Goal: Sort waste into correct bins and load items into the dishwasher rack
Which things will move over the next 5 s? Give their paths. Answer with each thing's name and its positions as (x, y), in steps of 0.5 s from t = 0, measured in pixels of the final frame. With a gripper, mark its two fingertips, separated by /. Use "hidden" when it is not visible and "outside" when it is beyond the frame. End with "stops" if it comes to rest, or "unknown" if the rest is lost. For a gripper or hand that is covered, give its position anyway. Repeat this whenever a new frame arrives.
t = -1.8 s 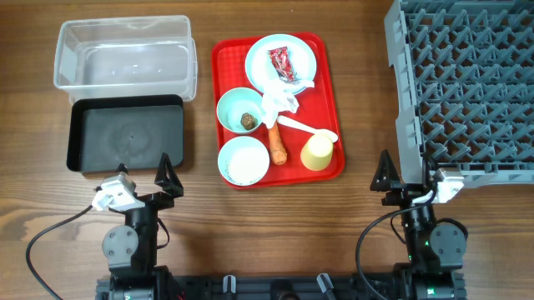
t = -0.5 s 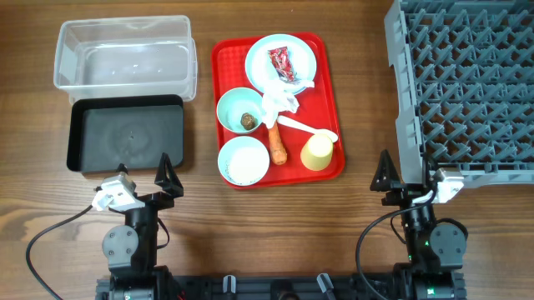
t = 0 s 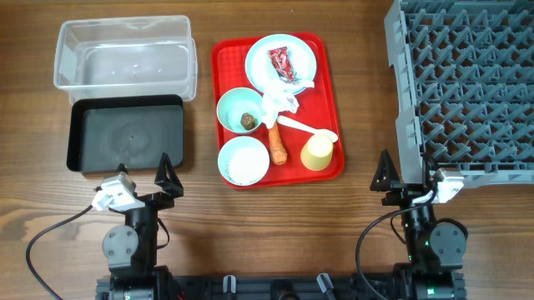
robot's left gripper: (124, 165)/(163, 155) (124, 165)/(163, 155) (124, 165)/(163, 155) (135, 157)/(175, 154) (126, 142)/(170, 142) (143, 110)/(185, 109) (245, 118)/(283, 137) (268, 134)/(306, 150) (257, 140)/(296, 151) (252, 148)/(288, 155) (251, 152)/(289, 159)
robot's right gripper: (384, 151)/(423, 152) (384, 151)/(423, 152) (385, 150)/(424, 152) (397, 144)/(435, 146) (396, 133)/(443, 129) (386, 92)/(436, 86) (378, 79)/(424, 74) (375, 80)/(421, 76) (374, 86)/(419, 82) (373, 89)/(418, 86) (371, 96)/(415, 93)

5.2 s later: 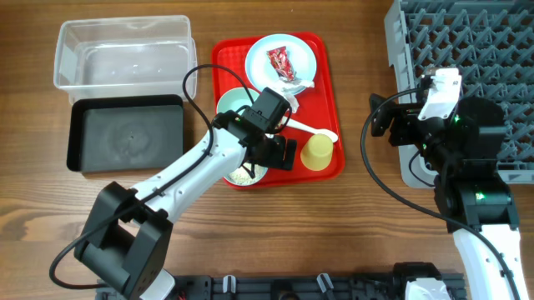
robot's left gripper: (251, 152)/(289, 159) (251, 154)/(288, 161) (256, 160)/(293, 169) (256, 159)/(291, 167) (259, 159)/(290, 166) (259, 157)/(286, 163) (260, 157)/(283, 162) (263, 160)/(279, 164) (267, 160)/(274, 161) (267, 161)/(271, 162) (269, 161)/(269, 161)

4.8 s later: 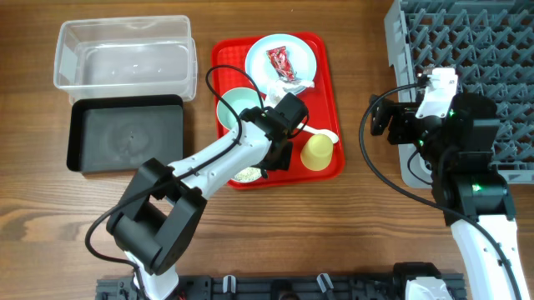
light blue bowl: (244, 158) (243, 145) (226, 138) (175, 127) (135, 123) (119, 122) (120, 119) (121, 118) stops
white rice: (245, 163) (244, 150) (226, 143) (176, 130) (130, 129) (112, 130) (113, 134) (115, 140) (117, 146) (120, 146) (122, 145)
robot's left gripper: (269, 161)/(269, 162) (268, 149)/(268, 149) (251, 140)/(251, 140) (190, 110)/(190, 110) (142, 104)/(142, 104) (116, 110)/(116, 110) (116, 109)/(116, 109) (115, 107)/(115, 107) (109, 108)/(109, 108) stops

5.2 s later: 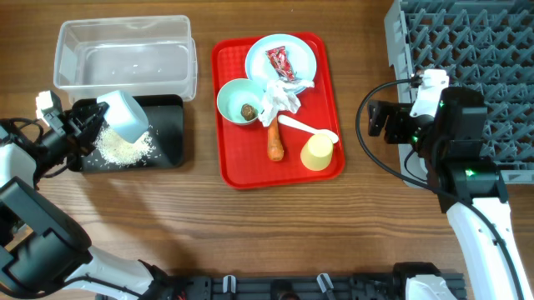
light blue bowl: (125, 116) (125, 117) (128, 120) (147, 111) (205, 98) (243, 117) (246, 148) hidden hidden hidden (244, 157)
robot's left gripper: (108, 106)/(108, 106) (109, 107)/(109, 107) (111, 111)/(111, 111) (131, 99)/(131, 99) (200, 91)/(200, 91) (276, 112)/(276, 112) (277, 157)/(277, 157) (267, 163)/(272, 165) (259, 174)/(260, 175) (246, 160)/(274, 173) (237, 98)/(274, 110)

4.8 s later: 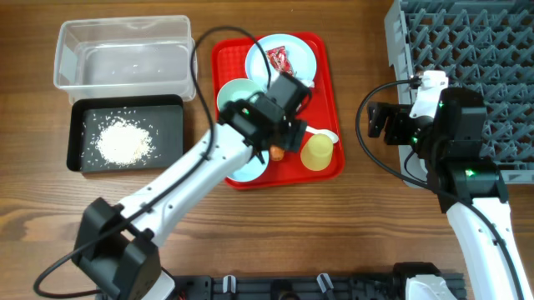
mint green bowl: (240, 102) (240, 102) (240, 102) (240, 102) hidden hidden hidden (232, 98) (219, 102) (172, 106) (141, 110)
robot's left gripper: (255, 115)/(293, 130) (220, 102)/(247, 113) (232, 108)/(251, 120) (236, 115)/(250, 125) (244, 115)/(248, 118) (247, 109)/(253, 112) (253, 112)/(254, 112) (254, 103)/(254, 103) (247, 94)/(247, 94) (190, 93)/(190, 93) (139, 96)/(139, 96)

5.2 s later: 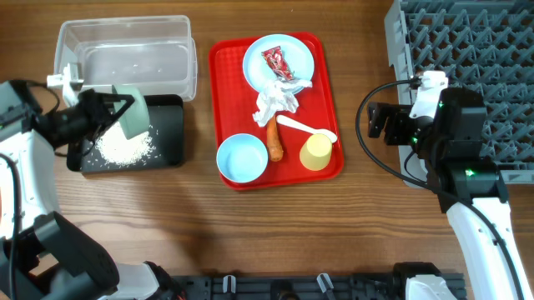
mint green bowl: (131, 112) (134, 116) (136, 112) (164, 109) (198, 106) (227, 105) (235, 107) stops
robot's left gripper: (133, 99)/(133, 99) (128, 108)/(128, 108) (130, 108)/(130, 108) (227, 90)/(227, 90) (243, 106)/(244, 106) (251, 113)/(251, 113) (235, 110)/(263, 122) (256, 76)/(292, 94) (278, 50)/(315, 72) (277, 69)/(306, 89) (283, 91)/(299, 105)
robot's right gripper: (369, 105)/(411, 107) (369, 106)/(411, 108) (368, 107)/(410, 109) (368, 107)/(410, 109) (368, 108)/(410, 110) (368, 109)/(410, 110) (368, 109)/(410, 110) (364, 88)/(406, 83) (373, 80)/(416, 81) (432, 87)/(470, 110) (419, 92)/(454, 115)

